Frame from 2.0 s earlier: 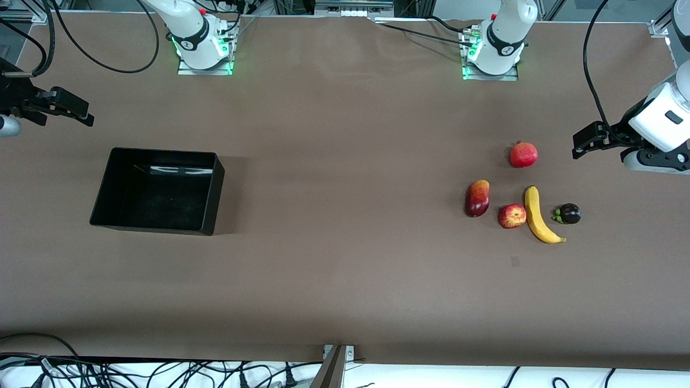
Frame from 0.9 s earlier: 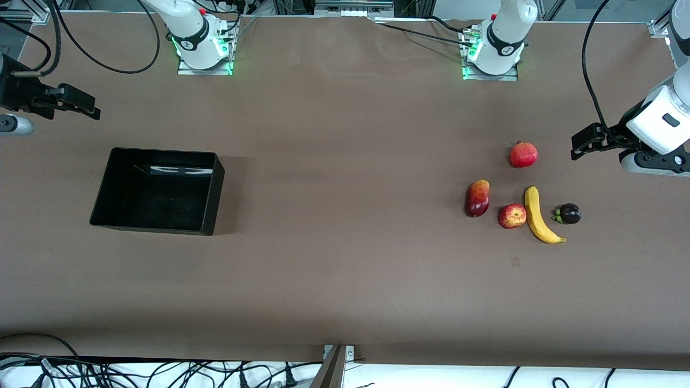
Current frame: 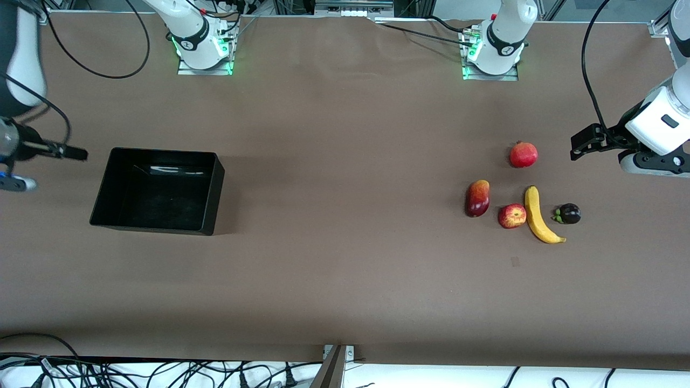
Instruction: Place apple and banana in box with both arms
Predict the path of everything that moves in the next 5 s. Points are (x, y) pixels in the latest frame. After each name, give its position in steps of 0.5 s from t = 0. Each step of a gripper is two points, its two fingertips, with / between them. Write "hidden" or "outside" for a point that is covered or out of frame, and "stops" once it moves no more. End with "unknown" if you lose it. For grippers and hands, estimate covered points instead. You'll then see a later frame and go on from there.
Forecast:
black box: (157, 191) (157, 191) (157, 191) (155, 191) (170, 193) (197, 196) (241, 195) (313, 187) (384, 179) (408, 179) (411, 181)
robot's right gripper: (46, 147)/(84, 154) (73, 172)/(105, 177) (92, 177)/(120, 181) (101, 180)/(115, 181) (110, 183)/(111, 183) (122, 186)/(123, 186) (202, 178)/(204, 178) (304, 168)/(306, 168) (349, 166)/(350, 166) (352, 168)/(354, 168) (357, 175)/(358, 175)

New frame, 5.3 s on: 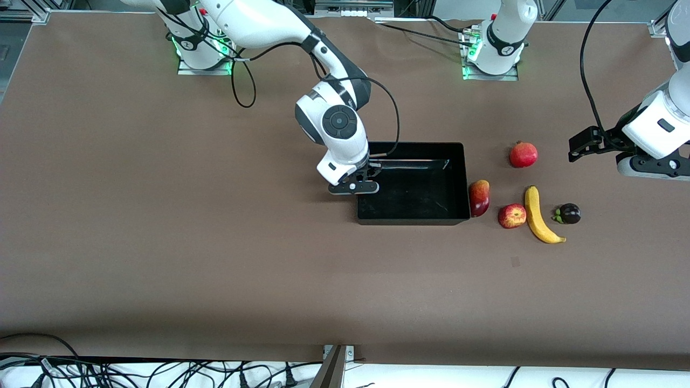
robot's left gripper: (571, 158)/(615, 161) (569, 160)/(612, 164) (568, 162)/(611, 165) (565, 169)/(607, 173) (560, 178)/(602, 181) (559, 179)/(600, 183) (548, 190)/(588, 193) (538, 205)/(575, 208) (529, 223)/(562, 225) (514, 220)/(544, 222) (506, 217)/(535, 218)
robot's right gripper: (355, 177)/(366, 177) (292, 167)/(327, 167) (152, 160)/(193, 163) (67, 144)/(108, 146) (58, 123)/(99, 126) (51, 117)/(93, 120) (55, 112)/(97, 114) stops

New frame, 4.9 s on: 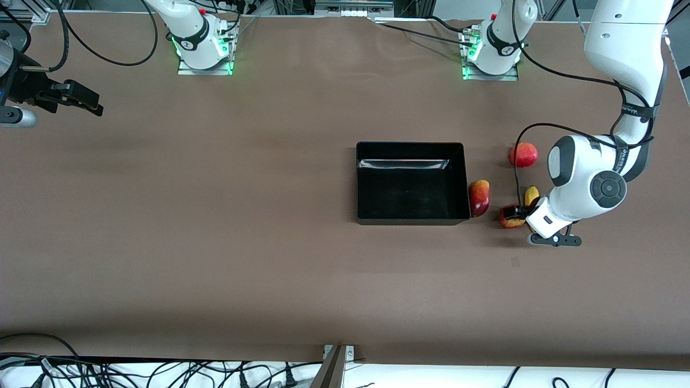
red-yellow apple: (512, 216) (512, 216) (512, 216) (512, 216) (512, 216) (513, 215) (511, 207) (488, 196) (465, 187) (444, 176) (418, 166)
robot's left gripper: (507, 217)/(537, 219) (503, 217)/(531, 219) (499, 219)/(527, 221) (498, 219)/(525, 220) (499, 220)/(519, 220) (499, 221)/(519, 221) (501, 214)/(523, 210) (470, 204)/(492, 199) (449, 193)/(471, 188) (431, 181)/(453, 177) (405, 171)/(425, 168)

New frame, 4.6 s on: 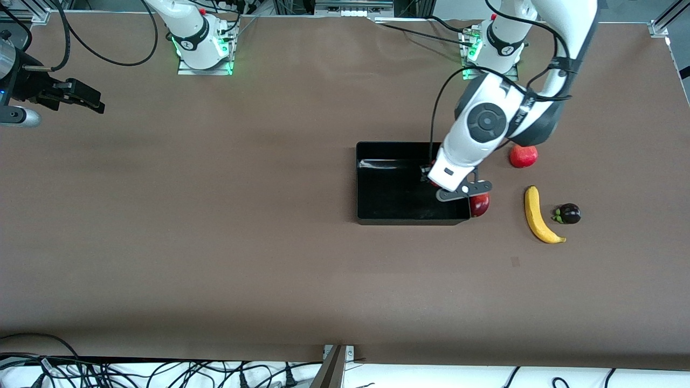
red-yellow apple: (439, 174) (414, 164) (403, 160) (401, 162) (400, 165) stops
robot's left gripper: (427, 179)/(448, 175) (401, 169)/(422, 166) (390, 165)/(410, 163) (388, 169)/(408, 167) (388, 173)/(406, 171) (387, 174)/(406, 173) (387, 175)/(406, 173) (384, 175)/(411, 173) (384, 178)/(411, 176) (393, 179)/(422, 175) (413, 177)/(446, 170)

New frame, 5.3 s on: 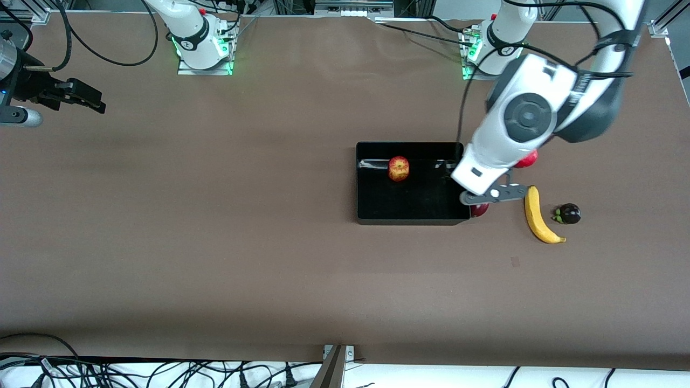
robot's left gripper: (449, 176)/(484, 171) (505, 178)/(542, 178) (566, 182)/(603, 186) (565, 195)/(602, 199) (555, 223)/(588, 226) (538, 229)/(568, 232) (526, 221)/(555, 225) (524, 216)/(552, 218) (520, 216)/(546, 217) (525, 217)/(536, 218) (527, 219)/(537, 220)

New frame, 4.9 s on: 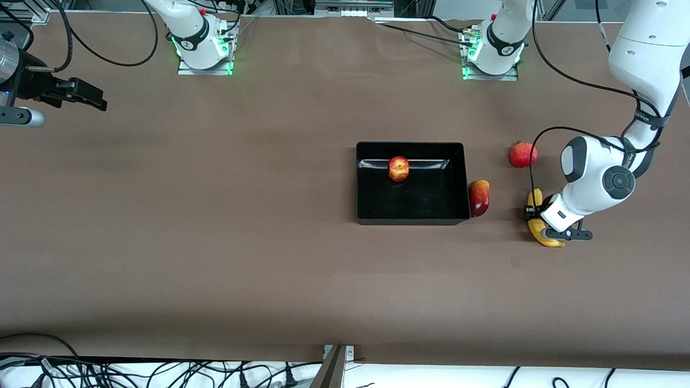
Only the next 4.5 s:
yellow banana: (540, 221) (540, 215) (503, 199) (466, 187) (452, 181) (442, 178) (438, 180) (433, 181) stops
robot's left gripper: (527, 219)/(536, 219) (527, 215)/(537, 214) (487, 199)/(498, 198) (448, 185)/(459, 184) (439, 181)/(450, 179) (428, 178)/(438, 177) (424, 181)/(435, 180) (420, 183)/(430, 181) stops

